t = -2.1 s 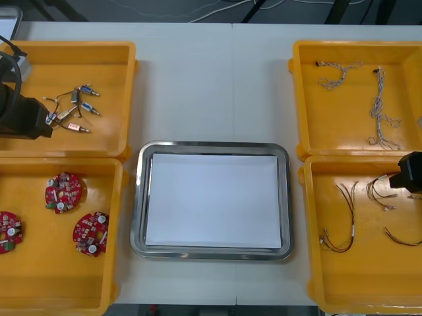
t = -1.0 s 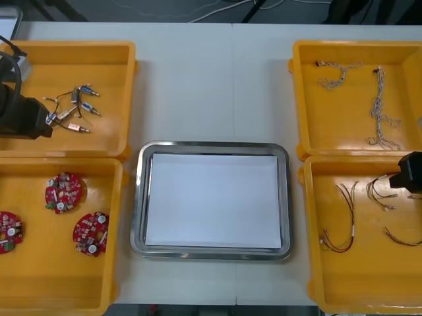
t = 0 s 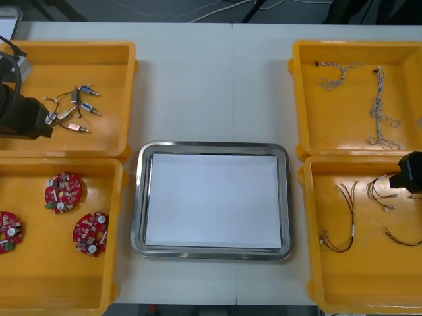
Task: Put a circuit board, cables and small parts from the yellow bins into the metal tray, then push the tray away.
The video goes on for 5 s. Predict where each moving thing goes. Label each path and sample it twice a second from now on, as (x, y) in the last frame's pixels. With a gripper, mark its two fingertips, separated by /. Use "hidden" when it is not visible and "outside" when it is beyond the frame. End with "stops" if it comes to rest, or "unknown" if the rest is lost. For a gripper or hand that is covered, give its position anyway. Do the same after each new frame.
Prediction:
robot's left gripper: (49, 134)/(26, 133) (49, 134)/(26, 133) (49, 134)/(26, 133) (49, 134)/(26, 133) (51, 140)/(27, 139) (48, 156)/(24, 152) (35, 169)/(11, 166) (15, 185)/outside (7, 201)/outside (4, 207)/outside (4, 213)/outside
robot's right gripper: (391, 185)/(416, 187) (391, 185)/(416, 187) (391, 185)/(416, 187) (391, 185)/(416, 187) (400, 194)/outside (406, 197)/outside (394, 200)/(420, 213) (373, 213)/(397, 218) (354, 224)/(376, 227) (349, 233)/(371, 238) (341, 233)/(362, 237)

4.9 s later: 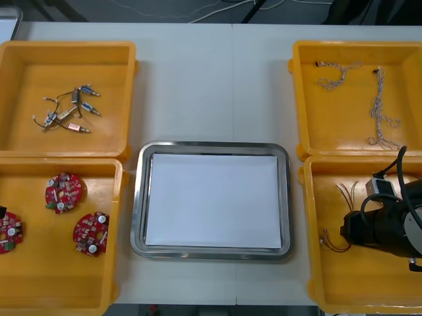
red, black and yellow cable: (343, 221) (343, 221) (343, 221) (342, 221) (350, 220) (366, 212) (366, 194) (366, 180) (371, 181) (376, 183) (378, 182)
robot's left gripper: (4, 211)/outside (6, 222)/outside (3, 226)/outside (1, 232)/outside (16, 236)/outside (16, 241)/outside (13, 244)/outside (13, 245)/outside (20, 248)/outside (21, 249)/outside (22, 246)/outside
robot's right gripper: (342, 233)/(364, 237) (339, 235)/(360, 239) (337, 234)/(358, 238) (346, 235)/(347, 236) (357, 235)/(357, 235) (375, 222)/(376, 222) (376, 204)/(377, 204) (376, 189)/(376, 189) (383, 187)/(384, 187) (389, 188)/(390, 188) (391, 184)/(392, 184)

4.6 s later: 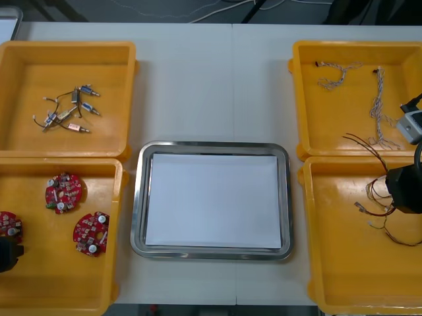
round red circuit board: (3, 232) (3, 232) (3, 232) (4, 222) (7, 206) (11, 198) (22, 192) (44, 185) (66, 178) (84, 176) (99, 176)
robot's left gripper: (21, 250)/outside (22, 245)/outside (12, 246)/(9, 247) (17, 235)/(14, 236) (18, 220)/(14, 221) (17, 218)/(13, 218) (24, 209)/(20, 209) (58, 198)/(55, 198) (76, 196)/(72, 197) (95, 201)/(91, 201) (109, 203)/(105, 203)

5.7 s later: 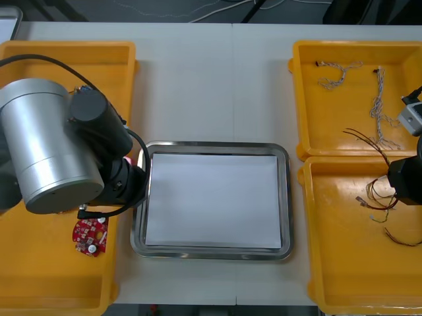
round red circuit board: (120, 176) (146, 183) hidden hidden hidden hidden hidden (167, 212) stops
robot's left gripper: (126, 196)/(123, 196) (149, 200)/(146, 199) (168, 209)/(164, 209) (179, 215)/(176, 214) (181, 216)/(178, 215) (182, 215)/(179, 214) (180, 216)/(176, 216) (178, 228)/(174, 227) (173, 230)/(170, 230) (172, 232)/(169, 231) (179, 233)/(163, 230)

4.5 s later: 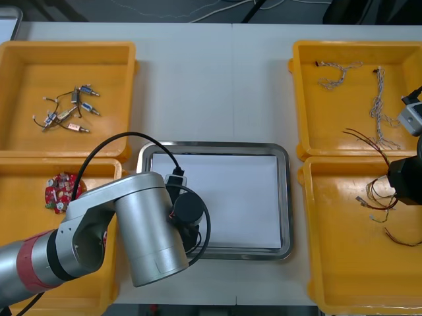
red, black and yellow cable: (379, 178) (379, 178) (379, 178) (375, 180) (351, 190) (328, 201) (302, 207) (272, 208) (252, 215) (243, 223) (241, 228)
robot's left gripper: (172, 232)/(169, 231) (179, 233)/(163, 230) (183, 228)/(161, 226) (179, 202)/(156, 201) (166, 166)/(141, 167) (130, 146)/(105, 145) (103, 134)/(78, 132) (83, 125)/(58, 123) (58, 121)/(36, 115) (50, 127)/(28, 123) (42, 122)/(23, 113)
robot's right gripper: (391, 182)/(392, 182) (391, 182)/(392, 182) (391, 182)/(392, 182) (391, 182)/(392, 182) (379, 193)/(380, 193) (345, 204)/(346, 203) (312, 209)/(313, 209) (280, 203)/(281, 203) (258, 211)/(258, 211) (245, 217)/(245, 216) (243, 227)/(243, 227)

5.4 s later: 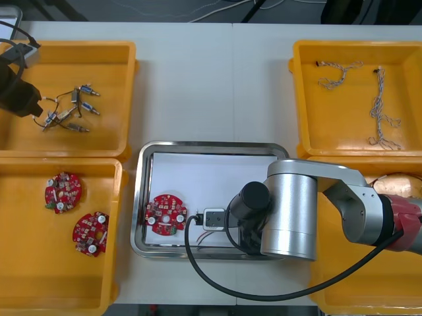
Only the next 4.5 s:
robot's left gripper: (39, 113)/(19, 105) (40, 107)/(20, 98) (34, 104)/(16, 95) (37, 104)/(18, 94) (47, 108)/(28, 99) (57, 109)/(39, 99) (58, 113)/(40, 105) (62, 121)/(44, 113) (63, 121)/(46, 112) (55, 128)/(38, 120)
robot's right gripper: (246, 228)/(246, 226) (246, 237)/(246, 215) (247, 226)/(249, 203) (268, 205)/(273, 181) (289, 165)/(304, 148) (340, 159)/(361, 149) (377, 139)/(403, 136) (398, 133)/outside (404, 108)/outside (400, 104)/outside

